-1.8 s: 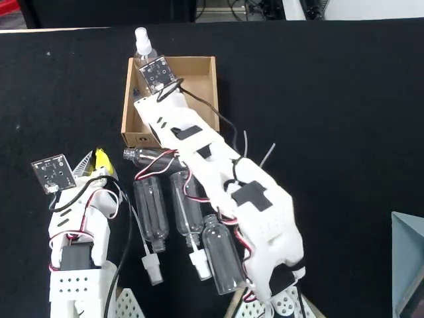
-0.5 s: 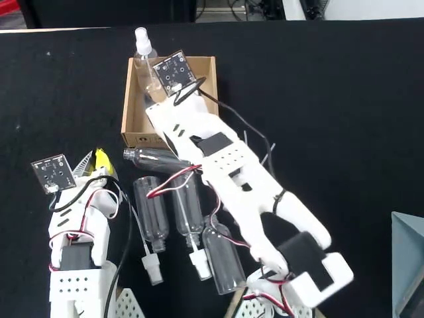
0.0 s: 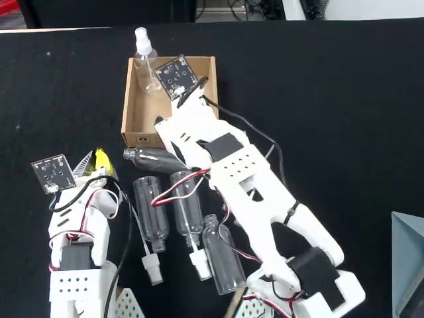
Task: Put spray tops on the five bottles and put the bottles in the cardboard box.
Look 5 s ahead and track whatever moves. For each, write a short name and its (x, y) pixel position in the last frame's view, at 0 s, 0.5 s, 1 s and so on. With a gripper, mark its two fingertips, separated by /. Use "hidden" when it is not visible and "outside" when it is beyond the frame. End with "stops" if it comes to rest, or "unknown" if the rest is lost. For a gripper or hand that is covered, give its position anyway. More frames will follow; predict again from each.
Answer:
clear plastic bottle: (161, 160) (161, 160) (161, 160) (161, 160) (161, 160) (161, 160) (161, 160) (162, 159) (163, 157) (167, 157) (170, 159)
left gripper: (92, 151)/(99, 149) (72, 154)/(78, 150) (53, 157)/(60, 153) (42, 160)/(48, 157) stops
right gripper: (158, 119)/(183, 106) (160, 142)/(182, 125) (154, 153)/(171, 131) (147, 157)/(162, 134) (146, 163)/(158, 138) (147, 167)/(158, 142) (147, 168)/(157, 143) (148, 169)/(157, 144) (150, 170)/(158, 144) (155, 174)/(161, 144) (162, 178)/(167, 146)

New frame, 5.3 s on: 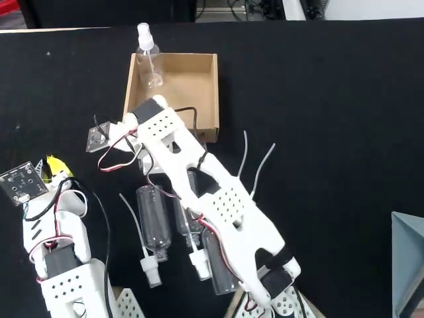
clear plastic bottle: (170, 158) (171, 157) (166, 153) (166, 151) (171, 150) (178, 156) (185, 162) (197, 168) (218, 164) (240, 151) (263, 140)
left gripper: (42, 160)/(48, 156) (42, 160)/(48, 156) (42, 160)/(48, 156) (42, 160)/(48, 156) (42, 160)/(48, 156) (42, 160)/(48, 156) (42, 160)/(48, 156) (42, 160)/(48, 156) (43, 159)/(49, 156) (54, 158)/(60, 155) (75, 156)/(82, 155)
right gripper: (168, 176)/(170, 146) (170, 168)/(172, 146) (164, 164)/(167, 142) (164, 161)/(167, 139) (167, 160)/(171, 138) (171, 165)/(177, 144) (176, 171)/(183, 150) (184, 173)/(196, 153) (201, 162)/(220, 145) (222, 143)/(246, 132) (245, 130)/(272, 124)

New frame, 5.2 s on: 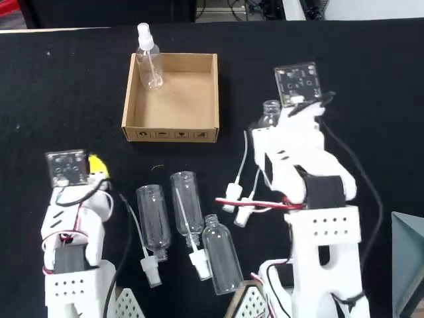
clear plastic bottle: (272, 136) (286, 134) (288, 134) (300, 134) (310, 135) (317, 136) (320, 136) (324, 137) stops
left gripper: (84, 156)/(91, 155) (117, 163)/(125, 164) (144, 192)/(150, 198) (151, 211)/(158, 221) (159, 224)/(164, 238) (169, 236)/(172, 255) (183, 252)/(179, 273) (197, 251)/(191, 273) (205, 251)/(197, 270) (207, 252)/(198, 269) (208, 253)/(199, 268)
right gripper: (254, 125)/(283, 121) (269, 121)/(299, 120) (270, 121)/(300, 120) (284, 119)/(313, 120) (295, 118)/(325, 121) (303, 118)/(332, 122) (306, 119)/(335, 123) (311, 119)/(340, 125) stops

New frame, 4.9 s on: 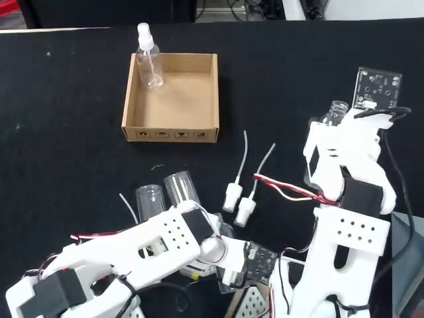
clear plastic bottle: (154, 221) (154, 221) (154, 221) (154, 221) (150, 222) (147, 223) (140, 229) stops
clear plastic bottle: (185, 207) (184, 205) (184, 204) (182, 203) (176, 199) (169, 194) (149, 187) (143, 185) stops
clear plastic bottle: (225, 254) (224, 255) (227, 253) (231, 252) (232, 252) (234, 252) (227, 255) stops
white spray top with tube: (197, 246) (199, 245) (200, 244) (200, 242) (195, 235) (191, 227) (182, 209) (177, 197) stops
left gripper: (208, 253)/(199, 269) (210, 254)/(200, 265) (211, 253)/(202, 263) (210, 253)/(203, 263) (206, 244)/(200, 254) (201, 235)/(197, 245) (190, 213)/(193, 222) (187, 194)/(193, 203) (189, 193)/(195, 203) (189, 195)/(194, 205) (190, 197)/(193, 206)

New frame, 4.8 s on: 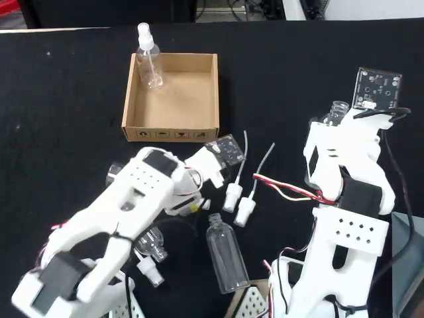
clear plastic bottle: (327, 138) (327, 138) (327, 138) (327, 138) (327, 138) (327, 138) (327, 138) (327, 138) (327, 138) (324, 137) (307, 136)
clear plastic bottle: (144, 185) (144, 185) (144, 184) (144, 183) (143, 183) (148, 183) (153, 183) (157, 185) (161, 187) (157, 192) (152, 197)
left gripper: (189, 197)/(193, 206) (191, 197)/(193, 207) (194, 200)/(193, 210) (195, 199)/(194, 209) (199, 197)/(199, 207) (209, 185)/(211, 194) (215, 170)/(220, 178) (219, 159)/(225, 167) (221, 150)/(229, 156) (221, 143)/(230, 150) (213, 140)/(222, 146)
right gripper: (313, 120)/(342, 125) (313, 120)/(342, 125) (313, 120)/(342, 125) (313, 120)/(342, 125) (313, 120)/(342, 125) (313, 120)/(342, 125) (313, 120)/(342, 125) (313, 120)/(342, 125) (313, 120)/(342, 125) (310, 119)/(339, 125) (290, 118)/(322, 121)

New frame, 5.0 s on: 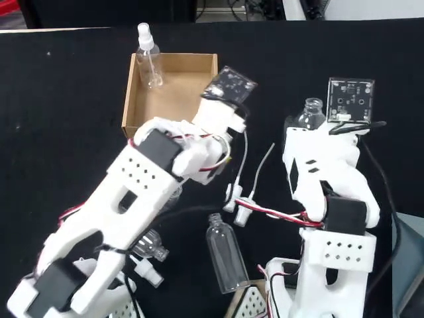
clear plastic bottle: (307, 136) (295, 136) (279, 137) (265, 138) (260, 138) (261, 138) (262, 138) (246, 145) (225, 152) (211, 158) (206, 162)
clear plastic bottle: (152, 197) (147, 200) (141, 198) stops
white spray top with tube: hidden hidden (152, 133) (147, 130) (143, 120) (129, 109) (114, 99) (111, 90) (112, 81) (114, 77) (119, 80)
left gripper: (213, 140)/(222, 146) (187, 130)/(198, 134) (156, 124)/(168, 127) (143, 121)/(158, 124) (136, 108)/(154, 110) (120, 98)/(138, 96) (102, 90)/(119, 83) (99, 83)/(114, 74) (100, 75)/(112, 64) (102, 72)/(113, 60) (107, 74)/(118, 63)
right gripper: (290, 118)/(322, 121) (276, 120)/(309, 119) (259, 122)/(293, 119) (244, 125)/(277, 119) (238, 126)/(272, 120) (239, 125)/(272, 119) (240, 125)/(273, 118) (222, 132)/(255, 121) (200, 141)/(231, 126) (185, 149)/(215, 130) (181, 155)/(209, 134)

